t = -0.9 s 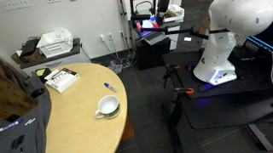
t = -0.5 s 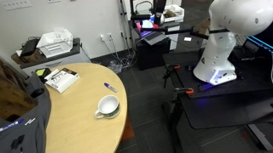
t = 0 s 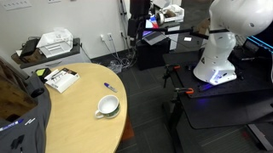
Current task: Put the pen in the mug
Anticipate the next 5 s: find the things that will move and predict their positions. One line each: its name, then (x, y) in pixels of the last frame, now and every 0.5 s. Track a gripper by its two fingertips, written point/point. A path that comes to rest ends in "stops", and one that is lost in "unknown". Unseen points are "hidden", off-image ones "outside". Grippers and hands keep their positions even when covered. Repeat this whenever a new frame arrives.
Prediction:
gripper: (139, 39)/(133, 45) (122, 59)/(113, 66) (115, 70)/(106, 78) (113, 76)/(105, 83) (115, 82)/(107, 88) (112, 86)/(109, 88) (110, 86)/(109, 88) (110, 85)/(110, 86) (111, 81)/(107, 85) (110, 81)/(103, 88) (110, 83)/(105, 89)

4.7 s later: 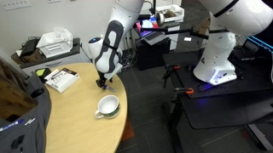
blue-capped marker pen: (108, 88) (108, 88) (108, 88) (106, 86) (110, 83) (107, 88) (103, 94) (101, 100) (103, 102) (104, 104) (105, 106)
gripper: (111, 82)/(104, 89) (109, 86)/(107, 89) (109, 87)/(107, 89) (106, 85)/(104, 87) (110, 81)/(109, 83) (109, 91)/(107, 94) (109, 96)/(108, 99) (101, 98)/(100, 101) (104, 92)/(101, 101) (115, 80)/(113, 92) (123, 75)/(123, 88)

